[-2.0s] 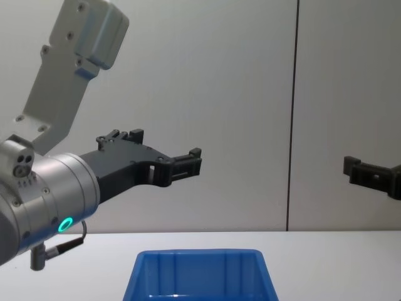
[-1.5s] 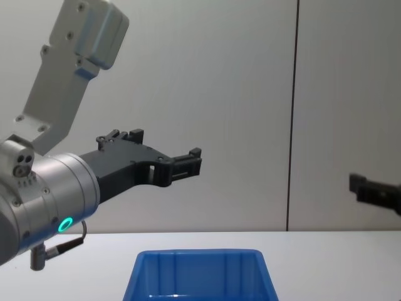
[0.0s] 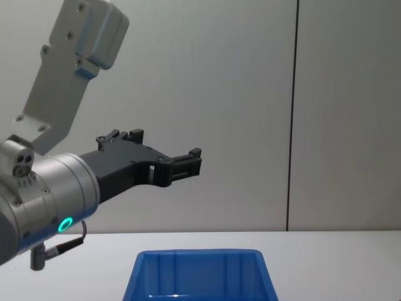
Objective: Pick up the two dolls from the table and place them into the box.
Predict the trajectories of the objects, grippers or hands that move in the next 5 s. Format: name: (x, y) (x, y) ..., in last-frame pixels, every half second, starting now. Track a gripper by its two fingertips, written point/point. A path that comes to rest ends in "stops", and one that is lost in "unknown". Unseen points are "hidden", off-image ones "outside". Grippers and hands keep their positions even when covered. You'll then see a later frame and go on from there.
brown toy lion: hidden hidden hidden (386, 257) (326, 216) (261, 223) hidden hidden hidden hidden hidden
right gripper: outside outside outside (376, 264)/(391, 253) (317, 222)/(337, 211) (254, 237)/(277, 221) (255, 263)/(289, 236) (257, 289)/(301, 251) (315, 300)/(362, 284) (345, 300)/(390, 300) outside

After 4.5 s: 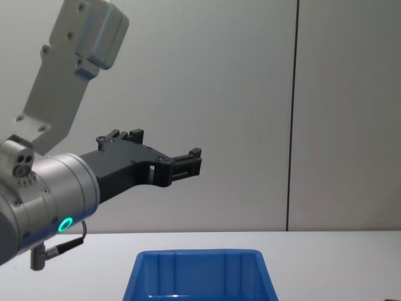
pink toy pig: hidden hidden hidden (345, 295) (331, 263) (271, 221) hidden hidden hidden hidden hidden
left gripper: (197, 152)/(138, 134) (197, 152)/(138, 134) (197, 152)/(138, 134) (197, 152)/(138, 134) (197, 152)/(138, 134) (197, 152)/(138, 134) (197, 152)/(138, 134) (197, 152)/(138, 134) (194, 154)/(136, 135) (160, 183)/(99, 164) (103, 231)/(38, 211)
right gripper: (345, 300)/(390, 300) outside outside outside (333, 285)/(355, 269) (274, 243)/(294, 227) (219, 257)/(249, 222) (246, 251)/(285, 212) (289, 261)/(328, 224) (310, 266)/(350, 231) (317, 268)/(357, 234)

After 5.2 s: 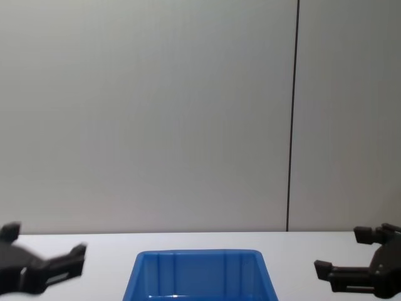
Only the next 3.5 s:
round blue toy: hidden hidden hidden hidden hidden hidden (71, 272) (148, 223)
left gripper: (81, 250)/(13, 230) outside outside outside outside outside (86, 278)/(55, 267) (163, 228)/(133, 216)

